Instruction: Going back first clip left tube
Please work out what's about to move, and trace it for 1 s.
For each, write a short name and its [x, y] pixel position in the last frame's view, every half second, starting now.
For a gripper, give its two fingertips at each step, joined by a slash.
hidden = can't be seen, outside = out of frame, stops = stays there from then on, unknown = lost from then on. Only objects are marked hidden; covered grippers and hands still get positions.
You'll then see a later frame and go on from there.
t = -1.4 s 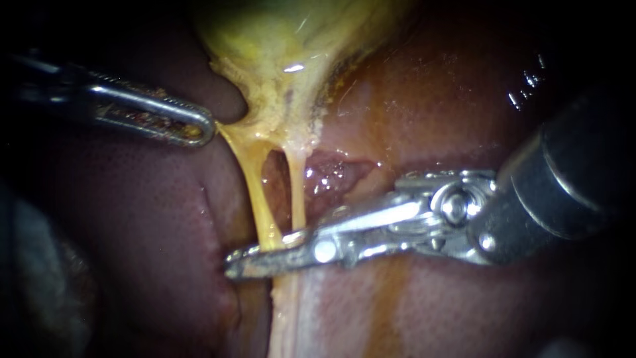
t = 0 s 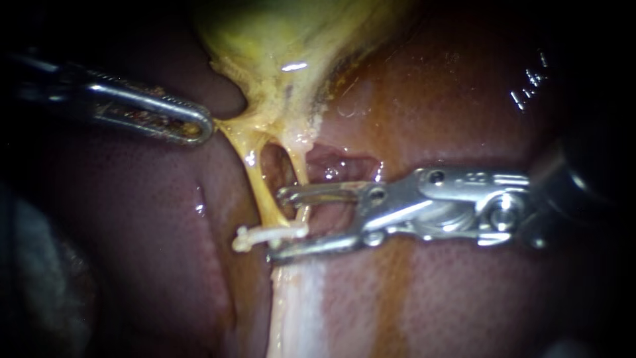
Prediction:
right gripper: [279, 195]/[268, 257] [346, 173]/[340, 239] [378, 173]/[374, 241]

